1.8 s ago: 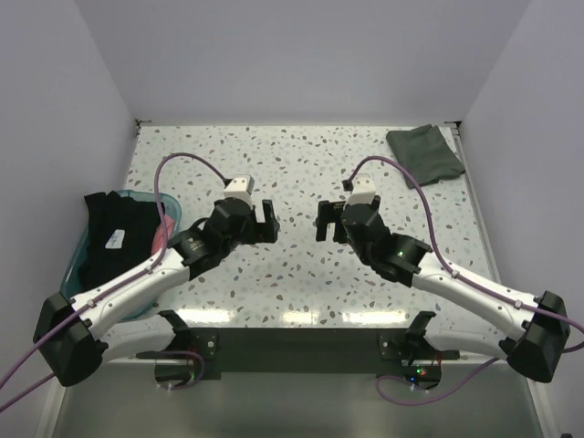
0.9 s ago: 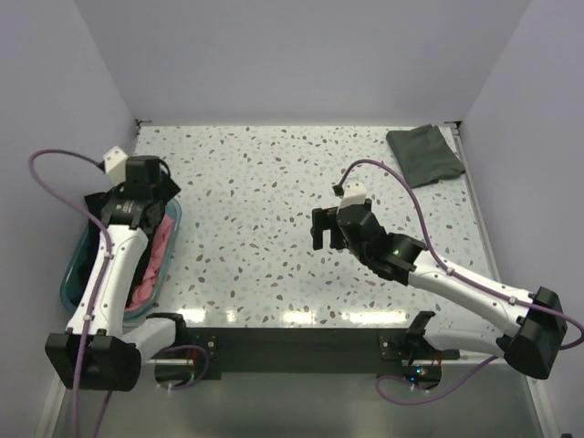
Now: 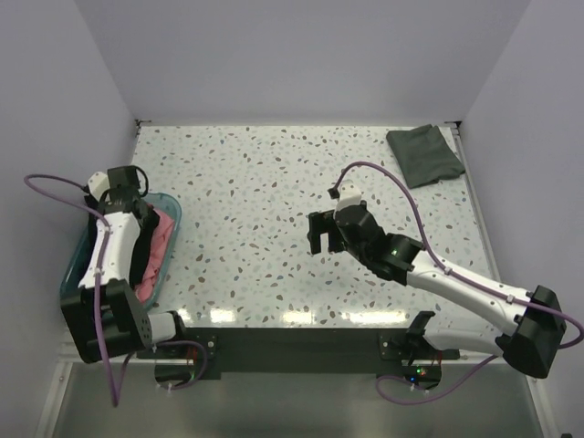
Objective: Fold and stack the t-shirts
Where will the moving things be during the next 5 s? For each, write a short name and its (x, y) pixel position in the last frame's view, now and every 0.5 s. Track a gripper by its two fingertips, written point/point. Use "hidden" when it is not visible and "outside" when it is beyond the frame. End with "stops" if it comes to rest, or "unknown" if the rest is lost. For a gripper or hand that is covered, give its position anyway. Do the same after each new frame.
black t-shirt: (116, 239) (180, 183) (242, 153) (289, 224) (289, 224) (291, 223) (298, 221) (310, 207) (317, 151) (316, 145) (312, 188)
robot's left gripper: (136, 221)/(137, 221) (116, 134)/(116, 134) (247, 125)/(249, 125) (247, 205)/(266, 201) (276, 249)/(293, 251) (290, 236)/(298, 237) (275, 215)/(276, 215) (201, 186)/(202, 186) (193, 118)/(193, 118) (195, 216)/(214, 205) (212, 207)/(229, 197)
robot's right gripper: (308, 235)/(339, 226) (303, 223)/(334, 213) (316, 205)/(350, 197) (320, 233)/(352, 227) (323, 235)/(343, 233) (327, 239)/(330, 239) (345, 227)/(345, 227) (388, 173)/(388, 173) (421, 76)/(421, 76) (397, 189)/(401, 191) (380, 227)/(391, 233)

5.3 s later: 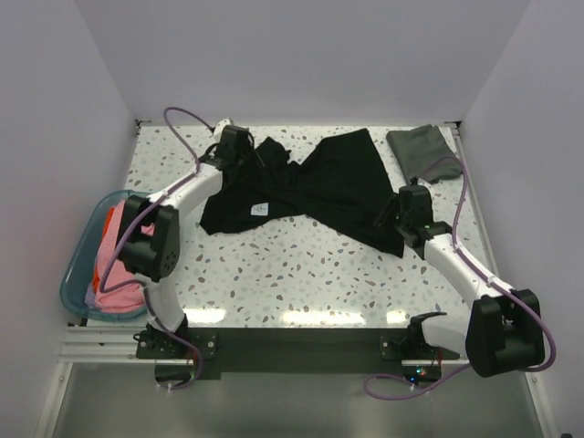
black t-shirt: (312, 188) (312, 188) (312, 188) (312, 189) (312, 198) (309, 209) stops
robot's left gripper: (244, 171)/(259, 164) (264, 168)/(278, 164) (272, 171)/(272, 171) (263, 157)/(263, 157) (251, 257)/(252, 257) (233, 260)/(254, 251) (243, 237)/(259, 233) (251, 235)/(264, 231) (250, 233)/(256, 231) (237, 232)/(237, 232) (235, 231)/(249, 224)
robot's right gripper: (375, 220)/(386, 226) (371, 219)/(381, 224) (370, 219)/(380, 224) (370, 220)/(380, 225) (379, 229)/(394, 236) (387, 239)/(403, 249) (392, 245)/(406, 255) (394, 246)/(406, 255) (394, 244)/(405, 252) (397, 245)/(403, 250) (397, 245)/(401, 248)

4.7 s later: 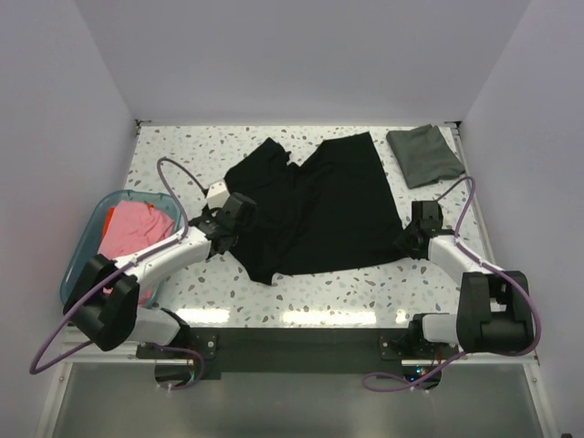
black t-shirt: (308, 210) (308, 210) (308, 210) (308, 210) (308, 210) (308, 210) (319, 196) (313, 195) (302, 106) (293, 127) (289, 192)
robot's left gripper: (233, 232)/(240, 229) (237, 226)/(248, 220) (224, 229)/(236, 221) (226, 226)/(232, 222) (218, 232)/(218, 232) (207, 213)/(207, 213) (172, 179)/(172, 179) (190, 100)/(190, 100) (200, 5)/(200, 5) (201, 134)/(201, 134) (199, 236)/(199, 236)
robot's right gripper: (397, 245)/(402, 249) (396, 244)/(400, 247) (394, 242)/(398, 244) (394, 242)/(397, 244) (394, 244)/(394, 244) (400, 239)/(400, 239) (465, 163)/(465, 163) (442, 97)/(442, 97) (413, 42)/(413, 42) (388, 166)/(388, 166) (386, 246)/(386, 246)

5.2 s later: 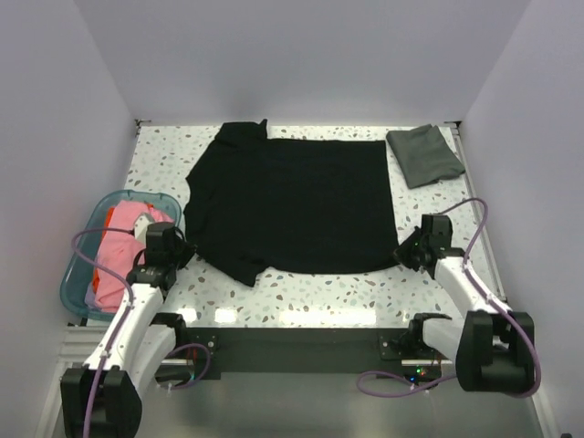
black t-shirt: (289, 203) (291, 203) (290, 187) (290, 183) (290, 183) (290, 183) (290, 183) (290, 183) (290, 183) (291, 189) (293, 206)
robot's left gripper: (191, 246)/(191, 246) (191, 244)/(191, 244) (199, 203)/(199, 203) (203, 191)/(203, 191) (201, 198)/(212, 187) (185, 201)/(203, 183) (193, 225)/(207, 211) (193, 227)/(202, 218) (197, 221)/(197, 221) (193, 228)/(193, 228) (189, 256)/(191, 253)
robot's right gripper: (392, 254)/(392, 255) (403, 239)/(403, 240) (397, 208)/(397, 208) (393, 198)/(393, 198) (386, 193)/(399, 204) (395, 201)/(409, 212) (396, 214)/(405, 222) (396, 218)/(402, 224) (397, 221)/(398, 222) (407, 224)/(407, 224) (411, 243)/(420, 253)

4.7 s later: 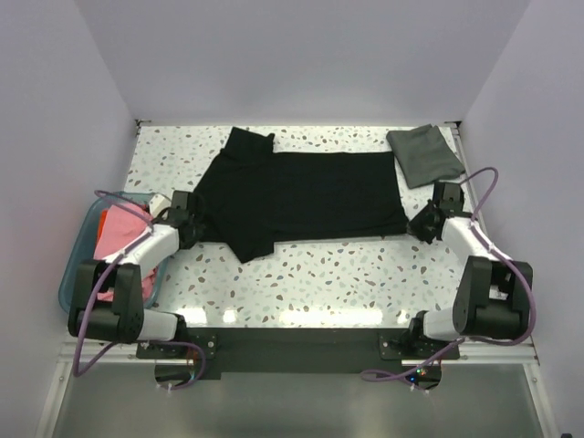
black t-shirt: (293, 195) (293, 211) stops
robot's left gripper: (193, 237)/(193, 237) (185, 260)/(198, 245) (215, 250)/(229, 243) (237, 254)/(248, 252) (236, 254)/(246, 252) (237, 257)/(243, 255) (239, 256)/(239, 256) (232, 258)/(246, 254) (232, 264)/(241, 260) (234, 259)/(234, 259) (224, 246)/(224, 246)
robot's right gripper: (409, 232)/(409, 232) (408, 237)/(424, 252) (331, 248)/(345, 247) (281, 268)/(290, 266) (270, 266)/(278, 264) (266, 269)/(274, 267) (268, 269)/(269, 269) (268, 269)/(268, 269) (268, 269)/(268, 269) (268, 269)/(268, 269) (263, 253)/(263, 253)

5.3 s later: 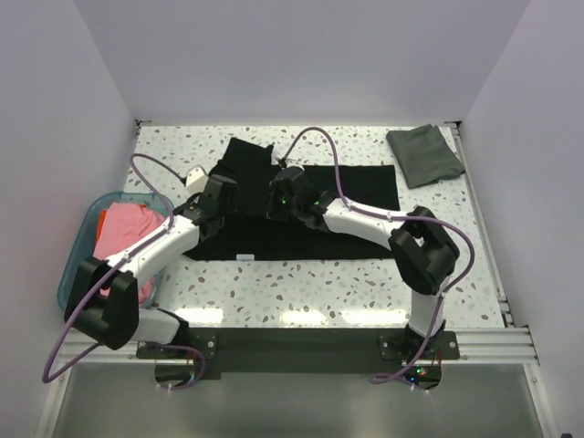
black t-shirt: (292, 210) (292, 210) (292, 210) (292, 210) (293, 212) (293, 223) (291, 230) stops
robot's left gripper: (224, 214)/(224, 214) (221, 202)/(221, 202) (210, 203)/(220, 195) (210, 212)/(229, 197) (219, 246)/(226, 239) (213, 265)/(219, 256) (200, 198)/(221, 182) (223, 149)/(244, 147) (227, 154)/(245, 156) (234, 153)/(242, 154) (235, 153)/(242, 153)
robot's right gripper: (262, 213)/(262, 213) (262, 212)/(262, 212) (264, 206)/(277, 206) (335, 202)/(354, 206) (378, 237)/(392, 245) (398, 261)/(416, 279) (393, 200)/(414, 215) (380, 175)/(396, 183) (381, 171)/(396, 178) (383, 176)/(399, 183) (384, 180)/(402, 186)

